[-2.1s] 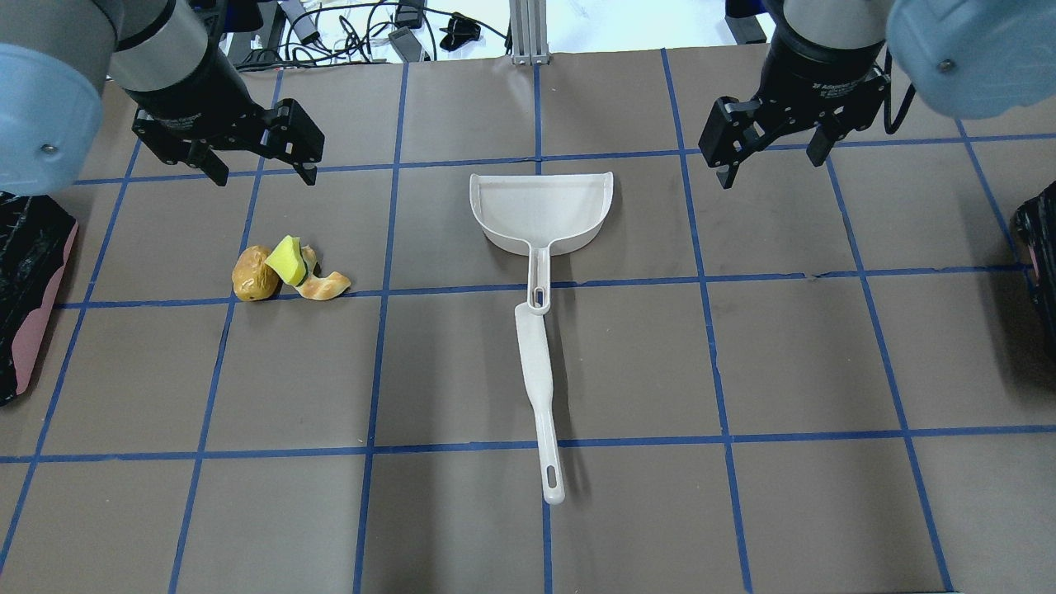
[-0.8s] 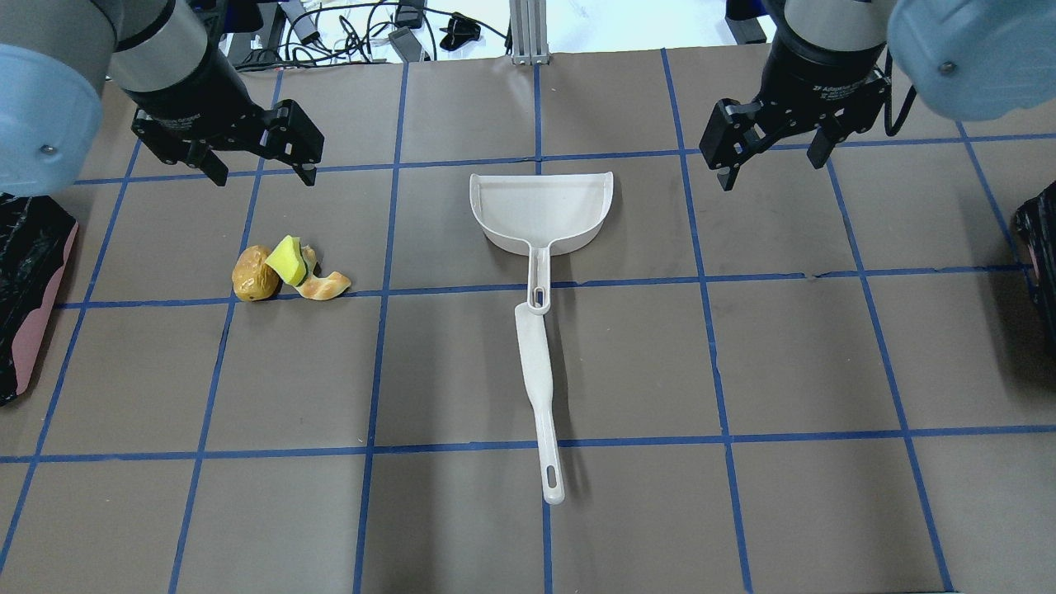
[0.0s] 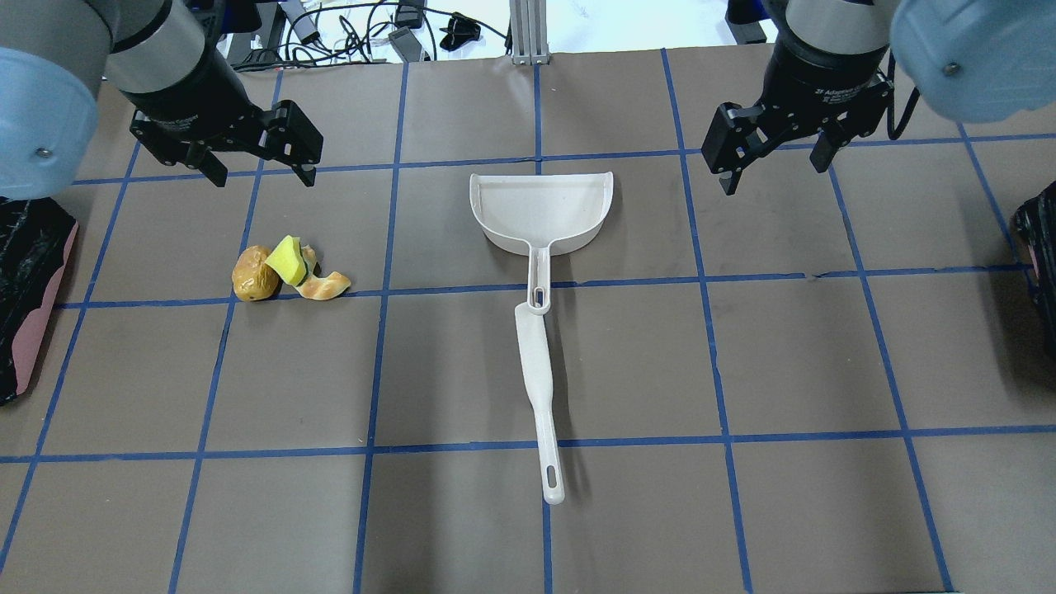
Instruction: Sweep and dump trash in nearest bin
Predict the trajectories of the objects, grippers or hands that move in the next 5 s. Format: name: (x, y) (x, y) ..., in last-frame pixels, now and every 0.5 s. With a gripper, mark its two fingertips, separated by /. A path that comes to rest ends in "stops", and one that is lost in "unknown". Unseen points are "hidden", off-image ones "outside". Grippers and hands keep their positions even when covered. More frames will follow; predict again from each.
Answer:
white dustpan: (541, 223) (541, 223) (541, 223) (541, 223) (541, 223) (541, 223) (544, 223) (550, 223) (556, 223) (492, 193) (389, 146)
white hand brush: (540, 396) (540, 396) (540, 396) (540, 396) (540, 396) (540, 396) (540, 396) (540, 396) (540, 396) (532, 382) (521, 360)
robot's left gripper: (231, 183)/(312, 181) (225, 171)/(304, 167) (271, 134)/(344, 127) (382, 122)/(450, 115) (472, 165)/(536, 164) (502, 224)/(563, 227) (513, 260)/(574, 265) (518, 284)/(574, 290) (530, 291)/(560, 294) (524, 261)/(547, 263) (418, 167)/(440, 170)
robot's right gripper: (729, 187)/(813, 167) (732, 202)/(818, 183) (728, 249)/(821, 233) (632, 345)/(726, 330) (557, 419)/(641, 404) (515, 444)/(589, 430) (517, 446)/(582, 433) (521, 452)/(582, 440) (524, 461)/(575, 451) (539, 457)/(558, 453) (537, 441)/(555, 437)

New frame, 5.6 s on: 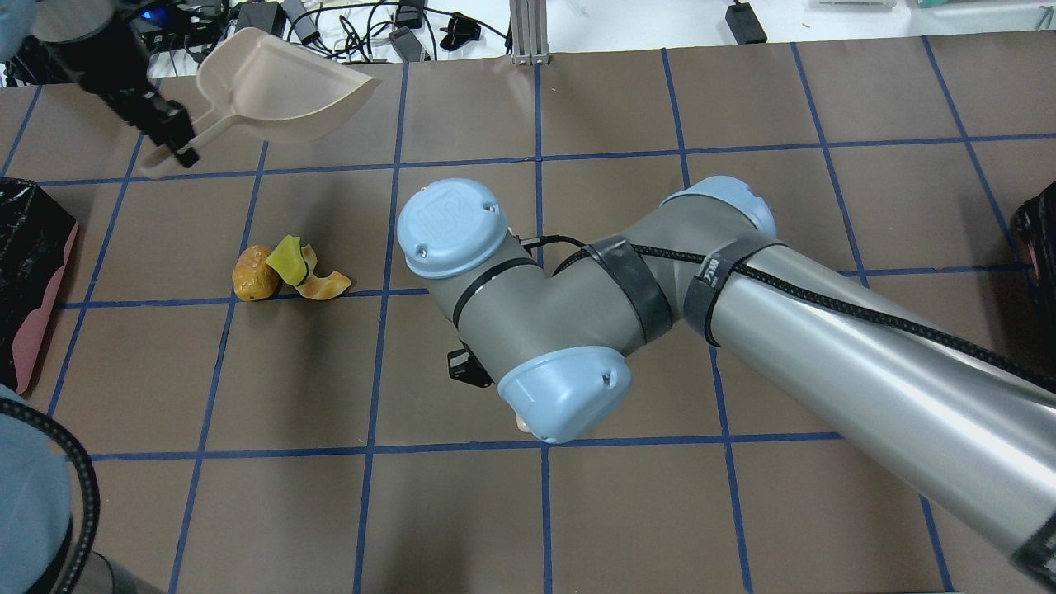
white dustpan: (272, 92) (229, 145) (186, 197) (143, 249) (155, 263) (171, 266) stops
white hand brush: (508, 335) (461, 314) (413, 294) (366, 274) (344, 296) (317, 305) (285, 307) (260, 308) (241, 306) (216, 300) (192, 294)
robot's left gripper: (180, 157)/(198, 166) (2, 204)/(7, 221) outside (19, 252)/(14, 271) (46, 247)/(38, 266) (67, 245)/(59, 263) (72, 247)/(63, 264) stops
robot's right gripper: (515, 387)/(535, 383) (479, 342)/(499, 339) (432, 322)/(452, 321) (362, 333)/(381, 333) (335, 361)/(352, 362) (297, 367)/(314, 369) (264, 370)/(282, 372) (231, 371)/(249, 374) (207, 366)/(226, 370) (145, 355)/(165, 361) (137, 352)/(157, 359)

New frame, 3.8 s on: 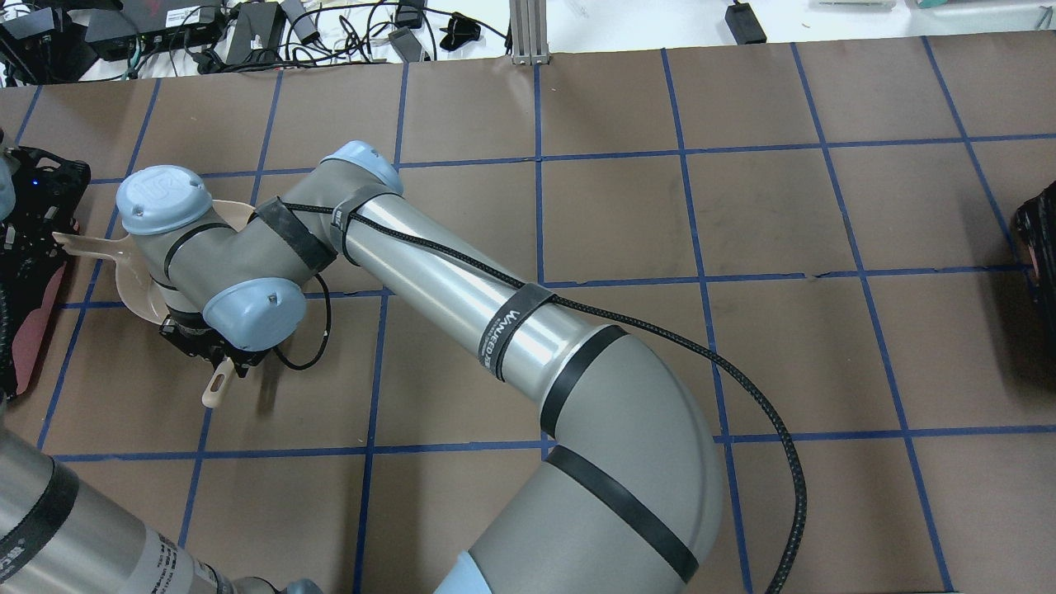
white dustpan: (175, 266) (176, 265) (176, 264) (178, 264) (178, 264) (178, 264) (178, 264) (178, 264) (178, 264) (181, 259) (189, 247)
white hand brush: (252, 309) (228, 303) (204, 297) (222, 274) (277, 253) (293, 249) (272, 255) (231, 262) (189, 264) (195, 252) (277, 217)
robot's right gripper: (225, 369)/(244, 372) (173, 360)/(192, 365) (125, 353)/(145, 360) (174, 335)/(194, 341) (248, 302)/(266, 306) (266, 308)/(283, 311) (237, 314)/(255, 318) (189, 319)/(207, 325) (127, 323)/(148, 330) (126, 320)/(148, 327) (216, 282)/(238, 287)

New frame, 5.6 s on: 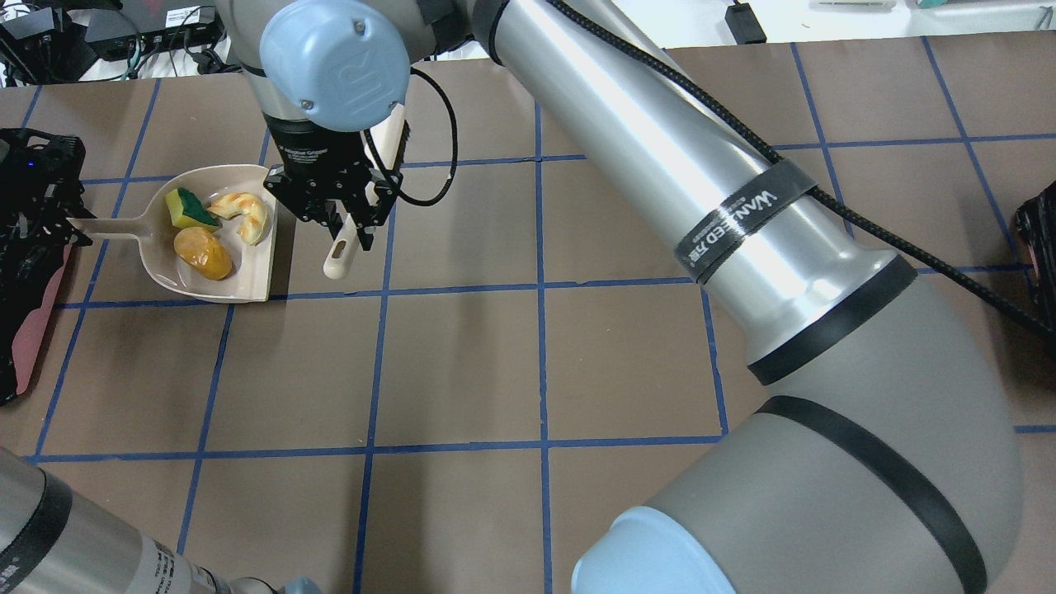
white dustpan: (198, 233) (103, 215) (13, 198) hidden hidden hidden hidden hidden hidden (22, 112) (75, 53)
white hand brush: (371, 178) (455, 227) (535, 277) (536, 328) (522, 368) (526, 366) (533, 367) (544, 368) stops
orange-brown potato-like lump: (203, 252) (101, 241) (5, 229) hidden hidden hidden hidden hidden hidden hidden hidden
curved bread piece: (243, 213) (130, 193) (23, 173) hidden hidden hidden hidden hidden hidden hidden hidden
robot's left gripper: (93, 228)/(88, 246) (1, 218)/outside outside outside outside outside outside outside outside outside outside
robot's right gripper: (348, 245)/(369, 247) (471, 268)/(493, 269) (527, 342)/(547, 343) (528, 390)/(547, 389) (518, 422)/(536, 420) (523, 418)/(542, 415) (534, 420)/(552, 417) (544, 419)/(563, 415) (542, 420)/(561, 417) (540, 421)/(559, 419) (525, 413)/(573, 407)

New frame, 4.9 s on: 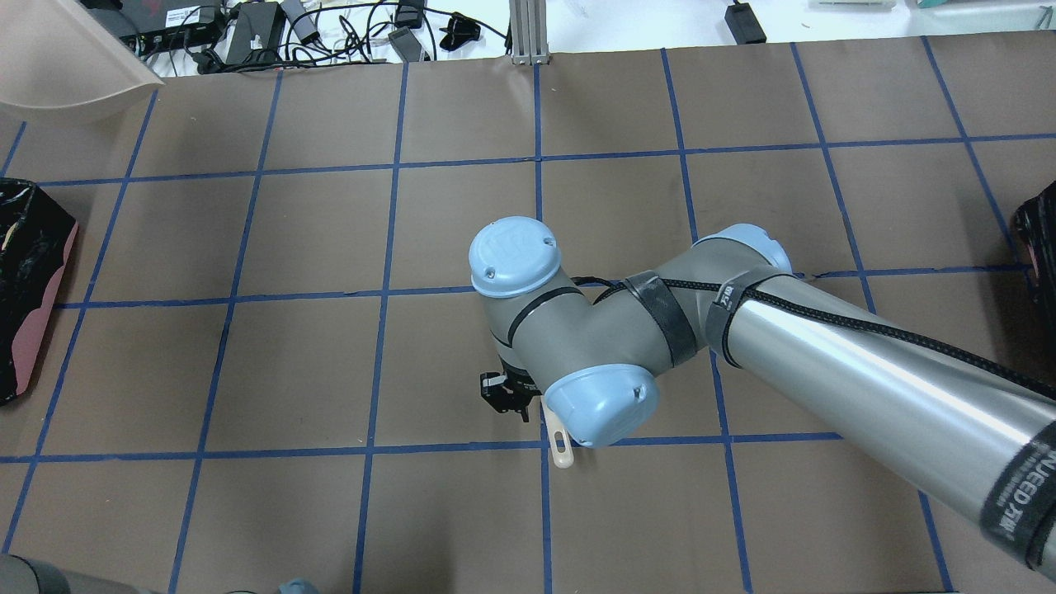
white dustpan: (53, 56) (141, 44) (217, 43) (331, 86) (433, 133) (504, 177) (534, 196) (546, 204) stops
robot's left gripper: outside (6, 92)/(30, 106) (123, 104)/(149, 112) (288, 147)/(314, 149) (386, 198)/(411, 199) (480, 238)/(504, 238) (521, 259)/(544, 259) (529, 264)/(552, 264) (534, 269)/(558, 269) (509, 257)/(571, 257) (445, 216)/(510, 210)
robot's right gripper: (531, 416)/(568, 411) (511, 392)/(579, 382) (544, 342)/(617, 327) (660, 263)/(736, 240) (781, 203)/(867, 179) (787, 198)/(876, 176) (752, 207)/(836, 187) (731, 216)/(816, 195) (731, 218)/(816, 197) (711, 216)/(794, 199) (702, 211)/(785, 198)

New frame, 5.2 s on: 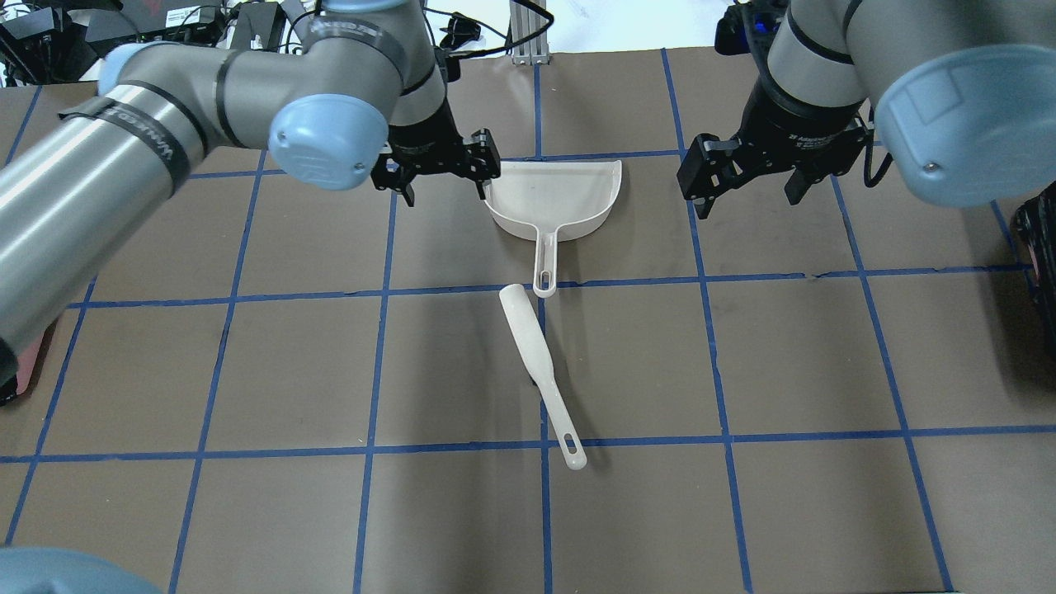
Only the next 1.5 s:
robot's left gripper: (415, 203)/(480, 195) (267, 167)/(341, 162) (215, 178)/(298, 174) (220, 188)/(302, 182)

